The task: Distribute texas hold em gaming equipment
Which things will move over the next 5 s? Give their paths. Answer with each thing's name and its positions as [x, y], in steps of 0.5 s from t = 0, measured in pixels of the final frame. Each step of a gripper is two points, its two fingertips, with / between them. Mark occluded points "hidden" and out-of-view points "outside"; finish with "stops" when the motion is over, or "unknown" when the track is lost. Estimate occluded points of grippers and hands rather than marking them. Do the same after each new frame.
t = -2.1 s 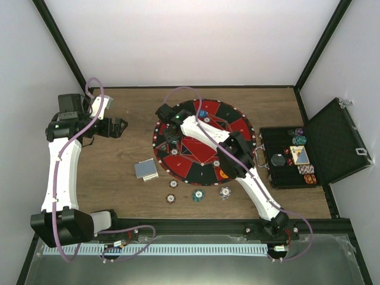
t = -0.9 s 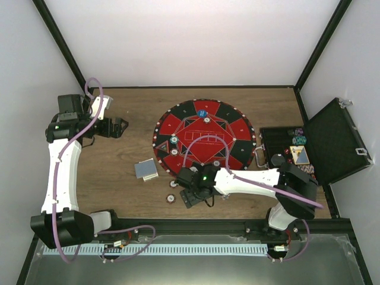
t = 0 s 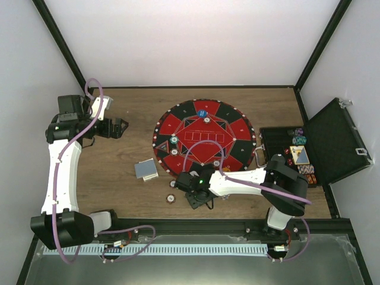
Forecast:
robot's left gripper: [107, 119]/[127, 124] [107, 119]/[127, 124] [107, 119]/[127, 125] [107, 120]/[128, 125] [107, 120]/[128, 125] [107, 120]/[128, 125] [107, 120]/[128, 125] [108, 120]/[128, 125] [107, 120]/[128, 125] [105, 124]/[126, 129] [106, 129]/[127, 135]
robot's right gripper: [193, 202]/[203, 196] [190, 201]/[203, 194] [189, 199]/[200, 192] [191, 197]/[200, 192] [193, 196]/[201, 191] [196, 158]/[205, 155] [208, 114]/[217, 112] [213, 117]/[221, 116] [211, 117]/[223, 116] [212, 132]/[228, 132] [208, 171]/[226, 170]

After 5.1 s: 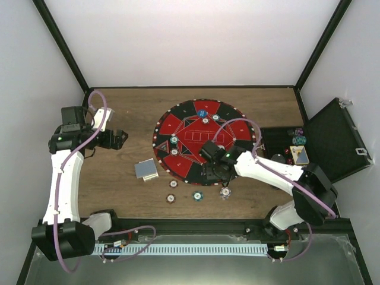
green poker chip: [198, 196] hidden hidden hidden hidden hidden [187, 198] [183, 199] stops
robot's right gripper: [206, 174]/[223, 173] [194, 196]/[210, 190] [192, 197]/[207, 191] [192, 195]/[207, 189] [183, 201]/[199, 192] [188, 200]/[202, 192] [195, 198]/[210, 191] [194, 200]/[206, 194] [195, 199]/[208, 192] [195, 199]/[209, 191] [198, 198]/[206, 193]

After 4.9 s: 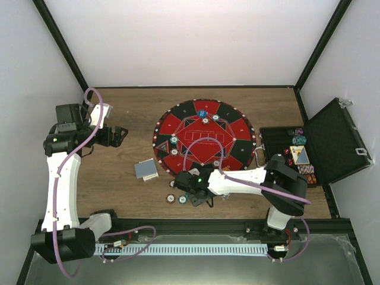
robot's right gripper: [196, 197]/[205, 192] [197, 199]/[209, 193] [196, 197]/[207, 192] [197, 196]/[205, 192] [199, 190]/[208, 186] [223, 161]/[232, 160] [227, 157]/[236, 157] [223, 156]/[238, 154] [214, 186]/[233, 183] [218, 197]/[235, 194] [218, 194]/[232, 192]

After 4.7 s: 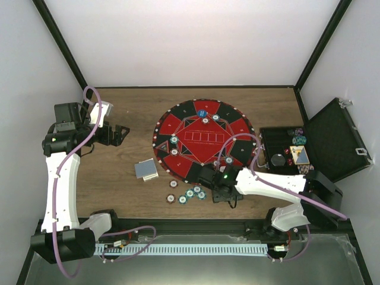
robot's right gripper: [218, 195]/[235, 193] [218, 193]/[231, 192] [221, 193]/[230, 192] [220, 190]/[230, 189] [194, 169]/[204, 167] [171, 164]/[179, 161] [171, 162]/[180, 159] [176, 158]/[191, 153] [213, 182]/[234, 178] [216, 187]/[235, 186] [216, 188]/[233, 187]

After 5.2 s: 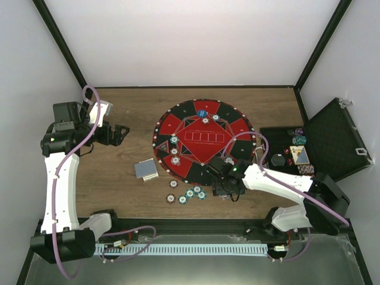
robot's right gripper: [217, 189]/[234, 188] [218, 190]/[232, 189] [219, 192]/[232, 191] [221, 192]/[231, 191] [217, 185]/[227, 184] [199, 133]/[209, 133] [190, 121]/[199, 120] [190, 123]/[198, 121] [190, 120]/[199, 118] [189, 112]/[202, 109] [206, 156]/[227, 153]

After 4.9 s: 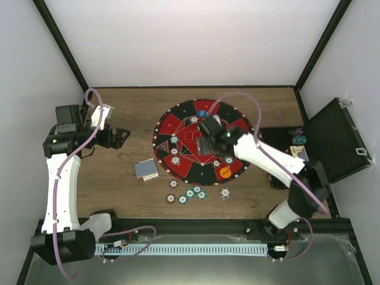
purple and white poker chip: [224, 193] [224, 193] hidden hidden hidden hidden hidden hidden hidden [238, 160] [238, 160]
robot's left gripper: [109, 126]/[129, 133] [110, 126]/[130, 134] [110, 127]/[130, 134] [110, 126]/[130, 134] [110, 126]/[130, 134] [110, 127]/[130, 135] [111, 129]/[130, 140] [116, 144]/[131, 158] [120, 151]/[132, 168] [129, 157]/[137, 176] [135, 163]/[138, 185]
robot's right gripper: [201, 146]/[222, 142] [214, 187]/[235, 185] [216, 191]/[232, 190] [218, 192]/[231, 191] [220, 192]/[229, 192] [217, 175]/[227, 175] [234, 152]/[244, 154] [234, 159]/[243, 161] [232, 156]/[248, 159] [207, 147]/[228, 150] [189, 153]/[208, 154]

